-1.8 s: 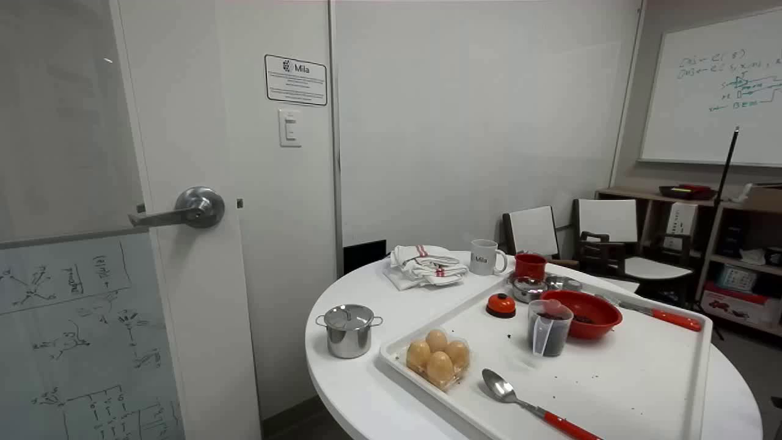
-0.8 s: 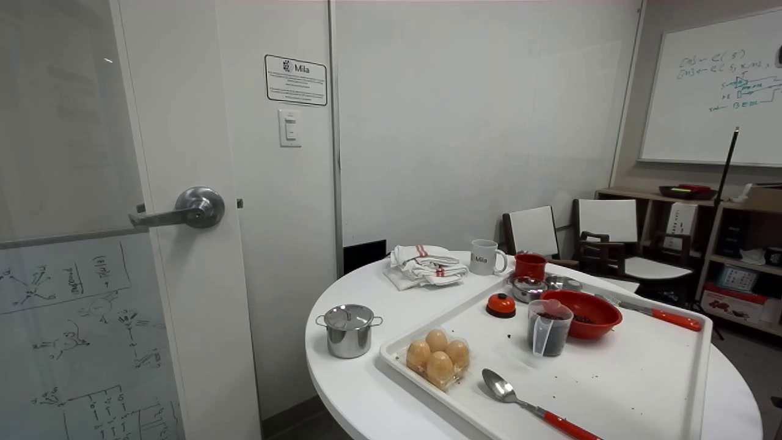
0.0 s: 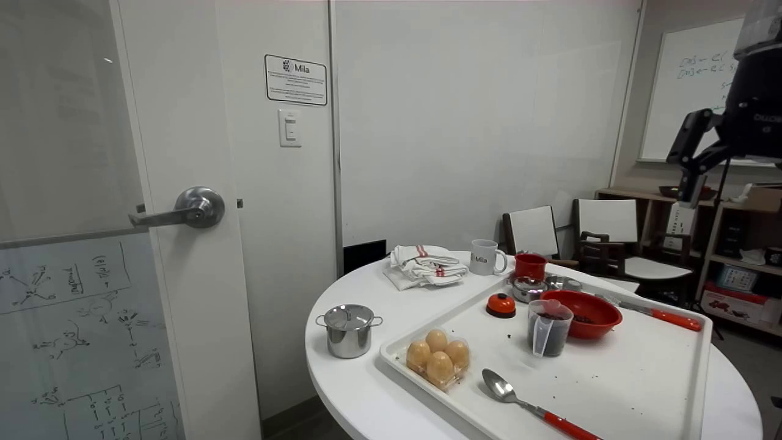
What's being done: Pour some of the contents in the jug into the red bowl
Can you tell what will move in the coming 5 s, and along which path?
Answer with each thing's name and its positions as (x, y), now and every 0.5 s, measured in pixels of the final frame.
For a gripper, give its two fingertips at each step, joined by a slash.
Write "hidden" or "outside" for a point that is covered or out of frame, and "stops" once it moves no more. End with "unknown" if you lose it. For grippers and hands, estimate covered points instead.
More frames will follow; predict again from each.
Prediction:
clear plastic measuring jug: (549, 329) (549, 329) (549, 329) (549, 329) (549, 329) (549, 329) (548, 329) (548, 330) (547, 330) (554, 316) (561, 299)
gripper: (780, 221)/(689, 207) (769, 224)/(677, 211) (671, 252)/(599, 239) (642, 295)/(574, 279) (644, 306)/(577, 293) (629, 328)/(568, 316) (595, 325)/(540, 314) (580, 336)/(530, 329) (560, 343)/(537, 339) (553, 340)/(539, 338) (567, 312)/(551, 311)

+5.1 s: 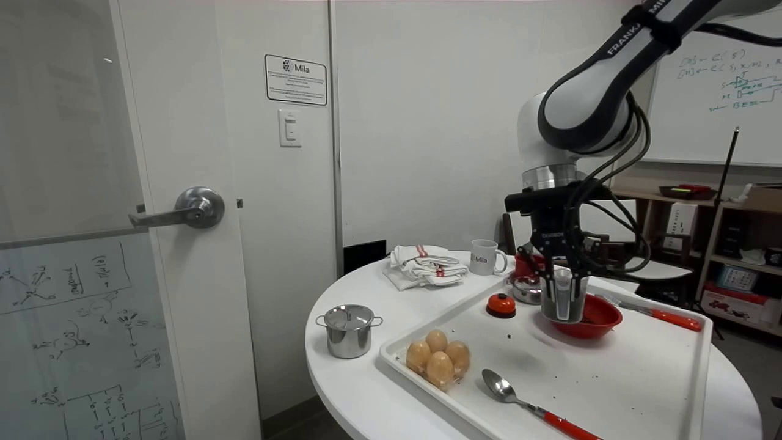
clear plastic measuring jug: (563, 295) (588, 267) (596, 272) (595, 280) (587, 267) (593, 260) (596, 251) (592, 232) (589, 219) stops
gripper: (573, 302)/(557, 302) (589, 266)/(574, 265) (604, 270)/(587, 270) (606, 272)/(589, 274) (593, 250)/(577, 249) (598, 245)/(582, 244) (619, 223)/(601, 223) (611, 198)/(594, 198) (606, 191)/(590, 190) stops

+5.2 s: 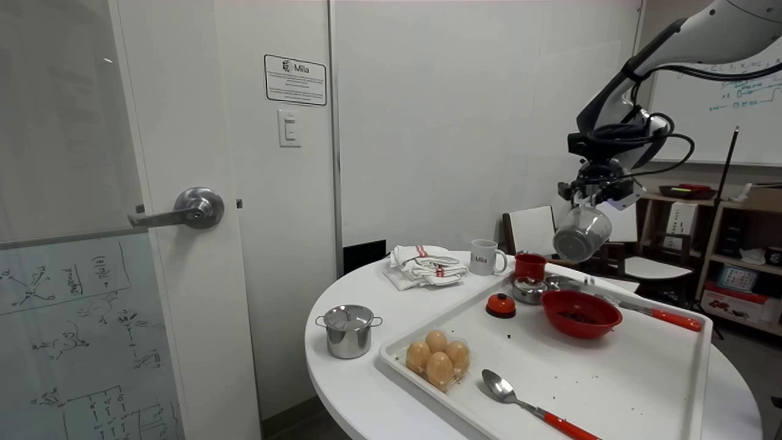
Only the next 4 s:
clear plastic measuring jug: (582, 232) (568, 267) (541, 274) (551, 295) (566, 313) (585, 335) (590, 346) stops
gripper: (597, 206)/(580, 206) (578, 250)/(563, 251) (548, 269)/(534, 267) (563, 297)/(547, 295) (574, 317)/(558, 315) (594, 340)/(577, 338) (610, 354)/(579, 350) (620, 338)/(563, 331) (621, 277)/(565, 272)

